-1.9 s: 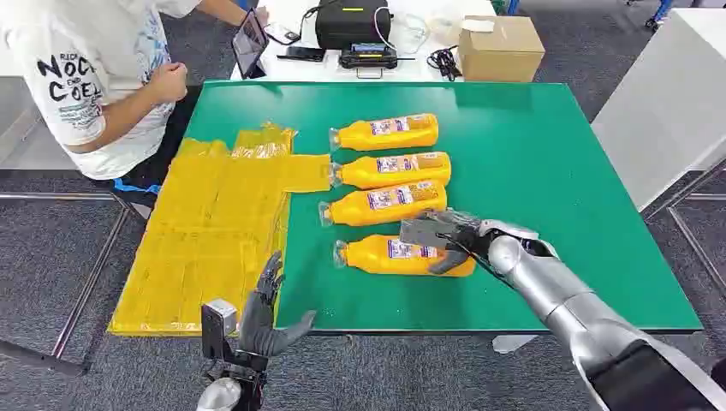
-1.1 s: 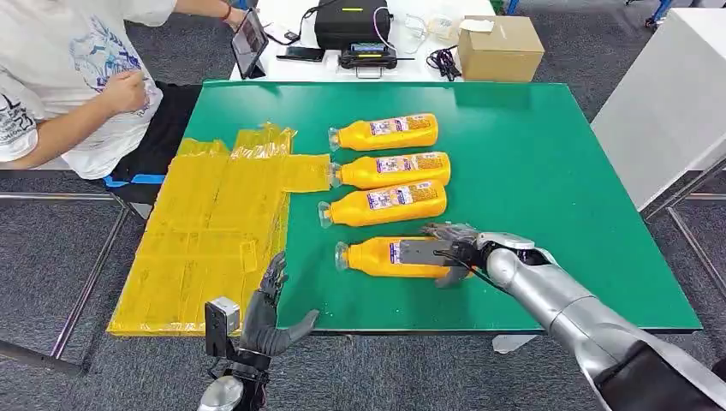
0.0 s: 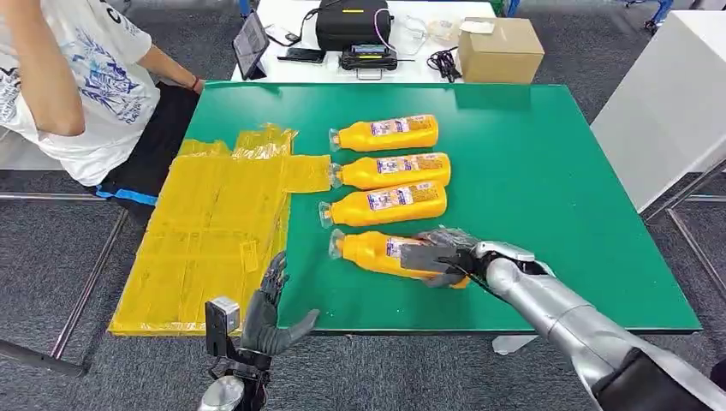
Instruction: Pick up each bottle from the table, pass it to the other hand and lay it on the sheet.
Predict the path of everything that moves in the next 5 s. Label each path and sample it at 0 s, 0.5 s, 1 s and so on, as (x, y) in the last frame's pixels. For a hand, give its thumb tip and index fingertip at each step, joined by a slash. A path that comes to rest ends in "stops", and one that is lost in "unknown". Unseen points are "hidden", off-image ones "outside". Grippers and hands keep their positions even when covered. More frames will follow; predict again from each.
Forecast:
orange detergent bottle: (403, 258) (381, 234) (360, 237) (341, 258) (322, 277) (303, 291) (283, 305) (276, 311) (276, 312) (276, 312) (281, 310)
left robot hand: (316, 311)/(284, 254) (303, 306)/(264, 247) (301, 307)/(261, 247) (307, 312)/(269, 251) (312, 317)/(277, 255) (311, 322)/(281, 258) (310, 327)/(285, 261) (309, 330)/(287, 263) (309, 330)/(288, 263) (307, 329)/(286, 262) (310, 316)/(276, 248)
right robot hand: (427, 283)/(417, 236) (397, 271)/(406, 215) (372, 280)/(389, 220) (352, 303)/(369, 243) (334, 324)/(348, 264) (322, 337)/(327, 276) (311, 350)/(306, 288) (306, 356)/(296, 293) (306, 357)/(295, 294) (306, 358)/(295, 294) (297, 361)/(304, 301)
human hand on the left: outside (128, 20)/(140, 28) (130, 30)/(141, 38) (133, 45)/(143, 55) (135, 57)/(144, 68) (131, 59)/(140, 70) stops

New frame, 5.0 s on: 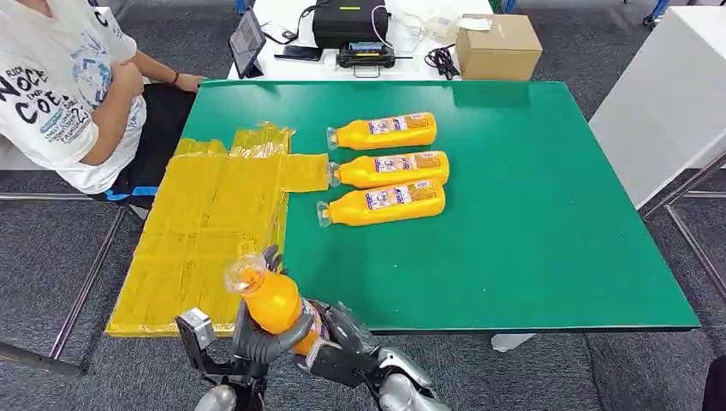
orange detergent bottle: (281, 310) (288, 312) (293, 314) (281, 305) (245, 282) (212, 259) (191, 235) (169, 248) (166, 253) (205, 261) (212, 262)
orange detergent bottle: (386, 203) (386, 203) (397, 226) (416, 262) stops
orange detergent bottle: (394, 170) (394, 170) (394, 170) (397, 179) (404, 200) (410, 216) (410, 210) stops
orange detergent bottle: (386, 132) (386, 132) (386, 132) (386, 132) (386, 132) (386, 132) (386, 132) (390, 138) (402, 161) (405, 166) (405, 166)
left robot hand: (310, 316)/(276, 248) (314, 321)/(291, 254) (318, 324)/(303, 265) (306, 315)/(288, 264) (271, 287)/(243, 238) (241, 262)/(211, 214) (229, 252)/(228, 199) (216, 262)/(221, 219) (215, 267)/(221, 228) (237, 279)/(253, 236) (245, 282)/(261, 236)
right robot hand: (297, 361)/(304, 301) (301, 363)/(310, 303) (305, 365)/(316, 304) (307, 360)/(319, 296) (309, 346)/(321, 276) (317, 331)/(326, 254) (351, 313)/(346, 219) (338, 307)/(368, 203) (323, 304)/(371, 201) (312, 307)/(357, 207) (310, 308)/(353, 210)
human hand on the left: (128, 64)/(138, 74) (259, 147)/(260, 163) (346, 219)/(346, 238) (359, 244)/(369, 261) (361, 222)/(371, 233) (362, 200)/(373, 206) (357, 174)/(372, 182) (363, 138)/(363, 160) (373, 151)/(371, 171) (230, 23)/(242, 37) (118, 31)/(131, 40)

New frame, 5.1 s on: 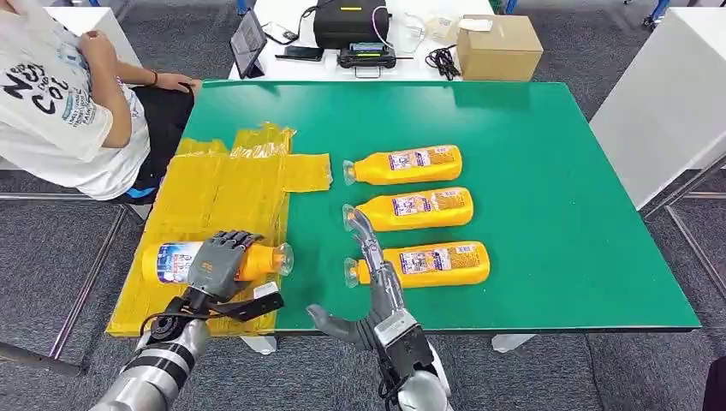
orange detergent bottle: (213, 262) (227, 242) (229, 242) (229, 243) (227, 247) (223, 258) (223, 240) (223, 158) (224, 131) stops
left robot hand: (246, 283)/(262, 236) (261, 276)/(264, 230) (284, 275)/(276, 220) (268, 265)/(264, 210) (252, 256)/(250, 197) (237, 249)/(228, 180) (239, 252)/(225, 175) (263, 263)/(229, 192) (276, 268)/(233, 200) (285, 274)/(246, 207) (291, 273)/(253, 206)
right robot hand: (310, 309)/(352, 211) (307, 311)/(347, 209) (309, 311)/(351, 217) (312, 311)/(352, 221) (314, 311)/(353, 224) (312, 312)/(351, 228) (325, 310)/(361, 229) (389, 283)/(415, 207) (416, 272)/(438, 197) (421, 278)/(429, 207) (437, 283)/(439, 216)
human hand on the left: (95, 33)/(109, 41) (98, 43)/(111, 49) (123, 49)/(134, 56) (124, 53)/(135, 60) (124, 57)/(136, 64) (128, 58)/(140, 66) (157, 70)/(168, 83) (183, 101)/(183, 117) (182, 110)/(201, 121) (162, 55)/(182, 59) (143, 55)/(157, 63)

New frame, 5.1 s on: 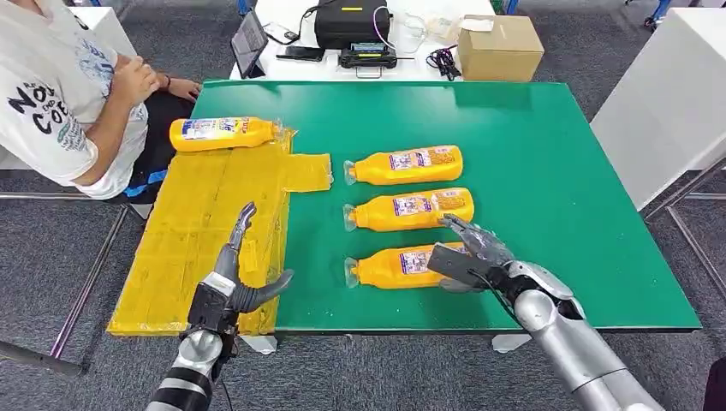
orange detergent bottle: (421, 265) (416, 267) (404, 265) (388, 249) (370, 230) (354, 227) (341, 248) (326, 263) (311, 276) (309, 285) (315, 290)
left robot hand: (292, 272)/(254, 205) (298, 271)/(263, 205) (306, 272)/(273, 205) (301, 267)/(267, 203) (280, 253)/(238, 198) (276, 256)/(240, 204) (298, 285)/(286, 230) (304, 291)/(299, 230) (305, 293)/(304, 224) (311, 298)/(302, 238) (320, 305)/(294, 265)
right robot hand: (441, 284)/(442, 218) (447, 292)/(441, 229) (436, 295)/(425, 237) (415, 289)/(410, 236) (384, 283)/(398, 226) (362, 289)/(385, 228) (352, 310)/(372, 248) (338, 325)/(357, 264) (323, 339)/(342, 280) (317, 346)/(338, 290) (315, 350)/(343, 296)
human hand on the left: (140, 58)/(152, 68) (142, 69)/(151, 89) (146, 75)/(154, 93) (147, 79)/(154, 95) (147, 79)/(154, 94) (148, 78)/(154, 93) (148, 77)/(154, 92) (178, 76)/(185, 81) (215, 75)/(224, 68) (230, 75)/(240, 63) (230, 75)/(240, 64)
human hand on the right: (193, 98)/(202, 87) (194, 96)/(203, 86) (207, 87)/(217, 73) (227, 74)/(236, 54) (227, 73)/(236, 50) (227, 72)/(236, 49) (227, 72)/(236, 52) (214, 77)/(225, 62) (199, 85)/(211, 75) (193, 87)/(205, 79) (193, 87)/(205, 79)

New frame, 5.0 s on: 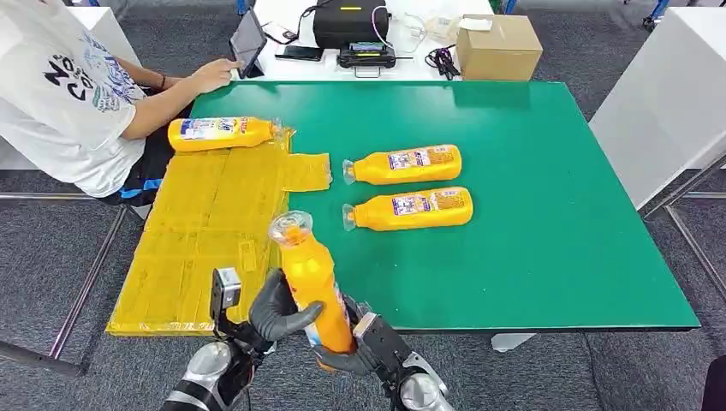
orange detergent bottle: (315, 290) (315, 292) (297, 283) (275, 251) (253, 234) (233, 239) (213, 244) (208, 246) (213, 246) stops
orange detergent bottle: (411, 209) (411, 209) (411, 209) (420, 251) (425, 276) stops
left robot hand: (320, 305)/(294, 265) (321, 305)/(295, 266) (306, 293)/(276, 260) (289, 269)/(263, 220) (272, 256)/(252, 199) (255, 259)/(244, 205) (237, 262)/(237, 211) (234, 261)/(238, 213) (240, 258)/(245, 213) (245, 256)/(243, 209) (248, 256)/(234, 202)
right robot hand: (315, 350)/(343, 296) (315, 351)/(344, 297) (321, 328)/(343, 260) (370, 310)/(369, 226) (394, 298)/(385, 205) (381, 296)/(386, 202) (368, 295)/(387, 200) (355, 295)/(384, 201) (341, 298)/(377, 205) (331, 302)/(368, 211) (324, 309)/(358, 219)
human hand on the left: (230, 75)/(240, 64) (222, 75)/(229, 67) (231, 53)/(239, 59) (324, 187)/(322, 200) (346, 238)/(340, 251) (261, 162)/(263, 170) (177, 86)/(186, 89) (140, 59)/(153, 61) (135, 65)/(149, 67) (131, 67)/(145, 69) (129, 67)/(141, 69)

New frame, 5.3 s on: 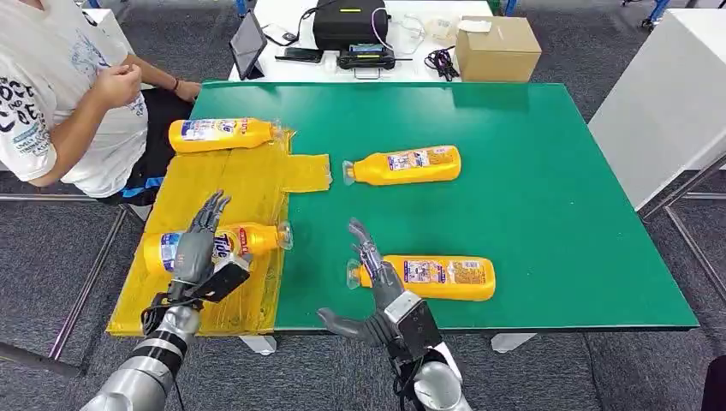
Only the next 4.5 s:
orange detergent bottle: (214, 245) (214, 239) (214, 235) (213, 197) (214, 156) stops
left robot hand: (250, 255)/(228, 199) (257, 251)/(231, 194) (258, 254)/(220, 196) (268, 270)/(219, 210) (291, 277)/(245, 215) (297, 276)/(253, 214) (301, 276)/(258, 215) (305, 277)/(262, 216) (307, 280)/(267, 218) (310, 283)/(270, 220)
right robot hand: (320, 312)/(352, 224) (318, 316)/(348, 231) (343, 312)/(365, 237) (395, 286)/(401, 220) (408, 292)/(404, 226) (419, 305)/(409, 237) (432, 307)/(420, 240) (442, 314)/(425, 250) (447, 314)/(445, 255) (446, 314)/(447, 257)
human hand on the left: (128, 67)/(138, 69) (126, 66)/(136, 67) (149, 124)/(153, 131) (179, 180)/(178, 194) (170, 128)/(182, 141) outside outside (205, 48)/(216, 54) (233, 64)/(240, 52) (233, 75)/(242, 65)

